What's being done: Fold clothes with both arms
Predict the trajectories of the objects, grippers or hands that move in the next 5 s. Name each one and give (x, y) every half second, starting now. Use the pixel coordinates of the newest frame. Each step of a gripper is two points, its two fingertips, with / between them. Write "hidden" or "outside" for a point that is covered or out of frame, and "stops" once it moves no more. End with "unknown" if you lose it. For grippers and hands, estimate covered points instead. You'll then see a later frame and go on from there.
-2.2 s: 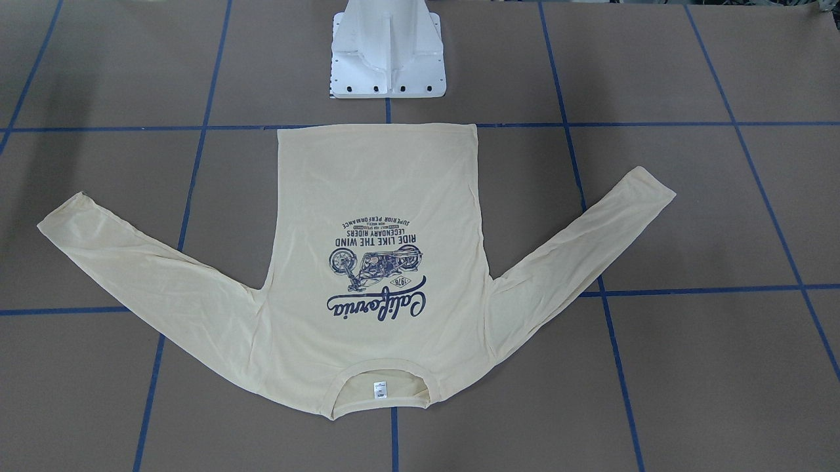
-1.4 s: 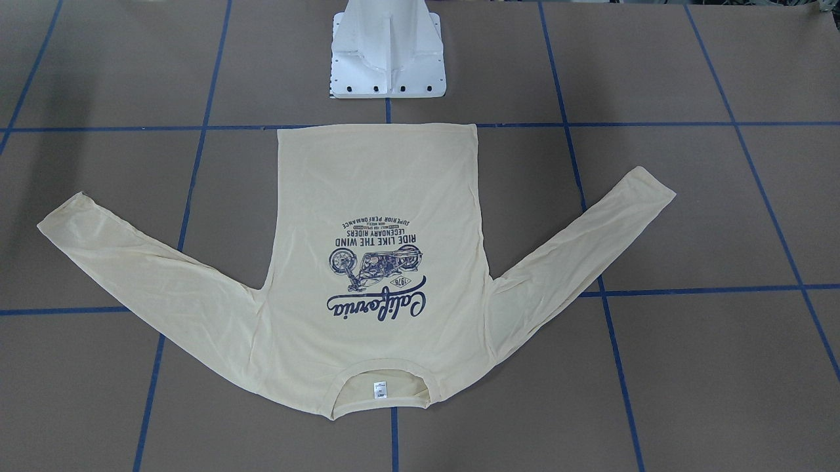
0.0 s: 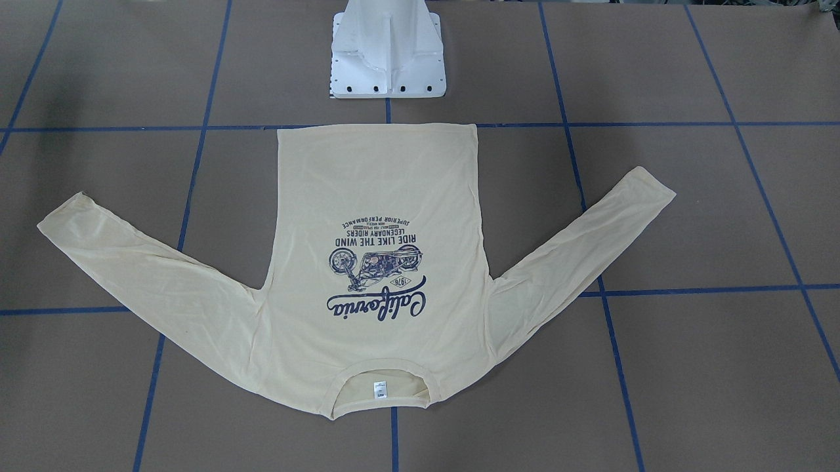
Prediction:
cream long-sleeve shirt: (371, 278) (371, 278) (371, 278) (371, 278) (371, 278) (371, 278) (372, 278) (374, 279) (380, 280) (389, 280) (394, 280)
robot's right gripper: outside (32, 215)/outside (54, 224)/(18, 228) (57, 225)/(24, 228) (58, 227)/(31, 230) (53, 229)/(41, 230) (58, 227)/(56, 227) (98, 233)/(96, 233) (188, 278)/(186, 278) (328, 284)/(326, 284) (442, 287)/(440, 287)

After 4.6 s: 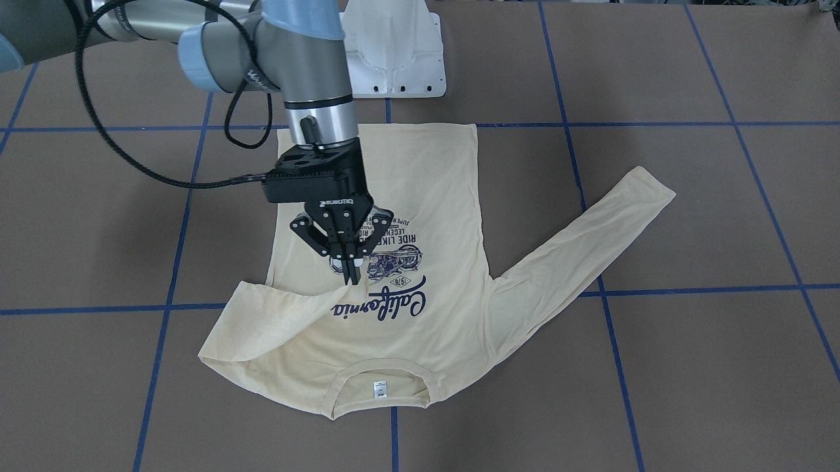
robot's left gripper: outside outside outside outside outside/(829, 140) (798, 166)/(743, 142) (725, 175)/(676, 158) (687, 179)/(642, 165) (664, 186)/(629, 175) (657, 186)/(631, 178) (656, 184)/(632, 176)
robot's right gripper: (355, 284)/(353, 284) (459, 285)/(457, 285) (505, 277)/(502, 277) (550, 275)/(501, 265) (480, 290)/(419, 276) (295, 262)/(231, 261) (100, 209)/(32, 218) outside outside stops

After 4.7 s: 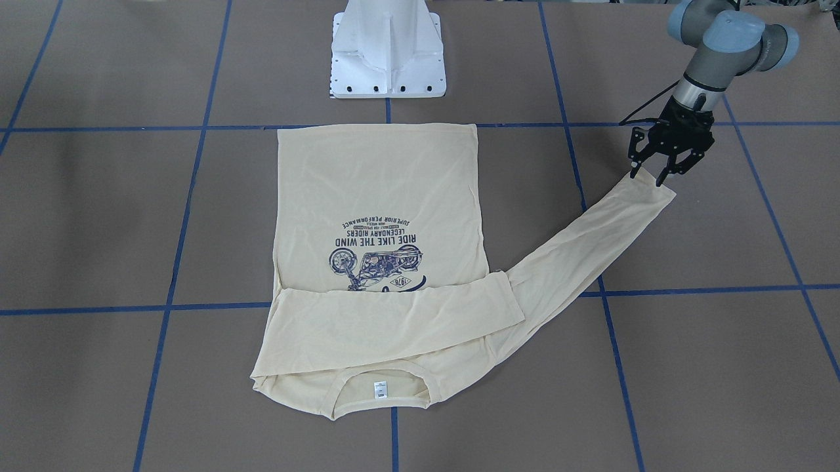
cream long-sleeve shirt: (400, 278) (400, 278) (400, 278) (400, 278) (400, 278) (396, 279) (393, 279) (390, 278) (386, 277) stops
robot's left gripper: (656, 185)/(632, 178) (654, 183)/(631, 175) (650, 181)/(631, 174) (646, 178)/(636, 175) (633, 168)/(633, 168) (616, 169)/(615, 169) (561, 213)/(561, 213) (457, 242)/(457, 241) (351, 277)/(351, 277) (286, 278)/(270, 277) (305, 273)/(247, 263)

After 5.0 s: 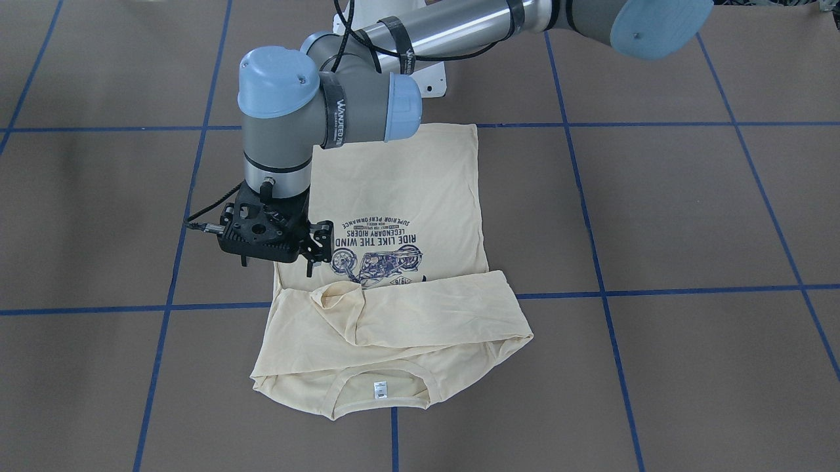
robot's left gripper: (307, 272)/(249, 262) (384, 241)/(337, 219) (495, 181)/(450, 160) (496, 149)/(453, 140) (484, 134)/(448, 130) (482, 138)/(459, 136) (478, 134)/(459, 132) (478, 131)/(462, 130) (479, 131)/(464, 130) (472, 130)/(471, 130) (470, 128)/(469, 128)
robot's right gripper: outside (32, 164)/outside (140, 156)/(90, 160) (218, 142)/(173, 143) (241, 132)/(198, 134) (243, 132)/(200, 134) (243, 133)/(200, 134) (243, 133)/(200, 134) (244, 132)/(200, 134) (245, 132)/(202, 133) (255, 135)/(214, 135)

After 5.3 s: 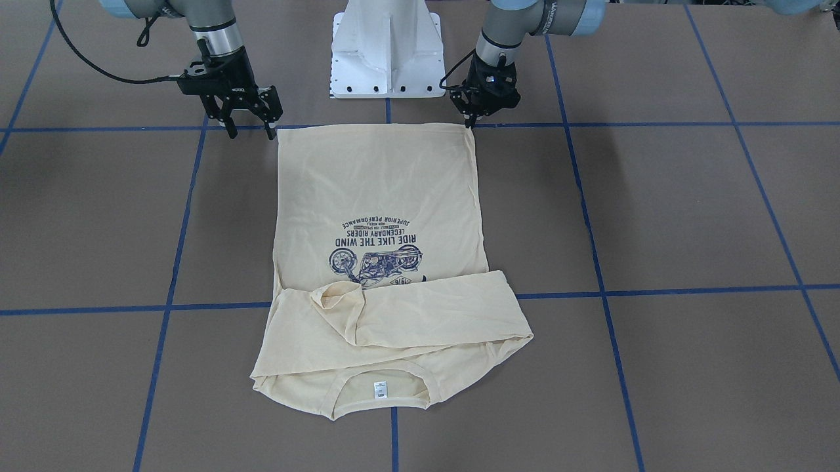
cream long-sleeve shirt: (382, 275) (382, 275) (382, 275) (382, 275) (382, 275) (382, 273) (382, 250) (384, 195) (388, 199) (392, 225) (395, 236)
robot's left gripper: (468, 127)/(467, 127) (465, 125)/(465, 124) (464, 122)/(463, 122) (464, 122)/(463, 122) (464, 121)/(464, 121) (463, 120)/(462, 120) (459, 77)/(458, 77) (471, 6)/(470, 6) (468, 77)/(467, 76) (503, 132)/(502, 132) (509, 190)/(509, 190)
robot's right gripper: (274, 139)/(238, 137) (291, 136)/(260, 134) (293, 137)/(267, 135) (294, 136)/(272, 135) (294, 136)/(277, 136) (290, 135)/(289, 135) (280, 101)/(280, 101) (267, 26)/(266, 26) (293, 96)/(293, 96) (290, 151)/(290, 151) (289, 213)/(289, 213)

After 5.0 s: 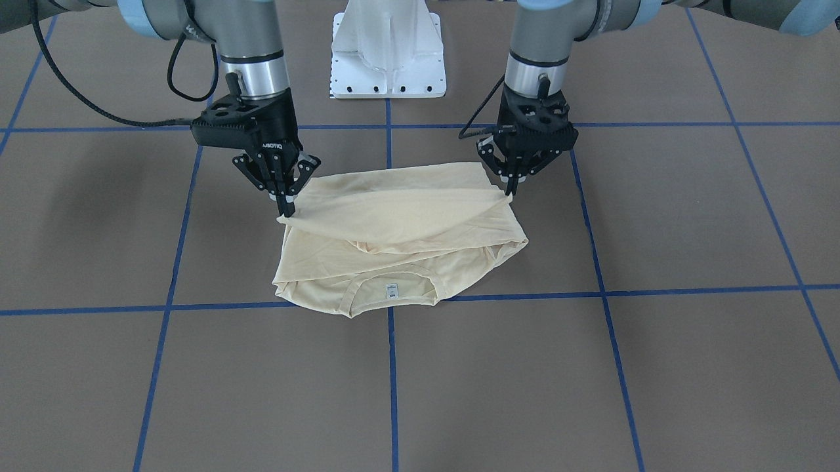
cream long-sleeve shirt: (395, 236) (395, 236) (394, 236) (394, 236) (394, 236) (394, 236) (394, 236) (394, 236) (398, 240) (408, 250) (418, 259)
robot's left gripper: (510, 193)/(509, 193) (510, 252)/(509, 252) (523, 254)/(502, 252) (534, 193)/(488, 185) (503, 168)/(466, 165) (491, 181)/(464, 178) (482, 180)/(463, 177) (483, 179)/(466, 176) (475, 176)/(471, 176) (488, 185)/(487, 185) (525, 248)/(524, 248)
robot's right gripper: (289, 215)/(288, 215) (293, 269)/(292, 269) (305, 285)/(274, 279) (262, 254)/(210, 252) (245, 244)/(193, 243) stops

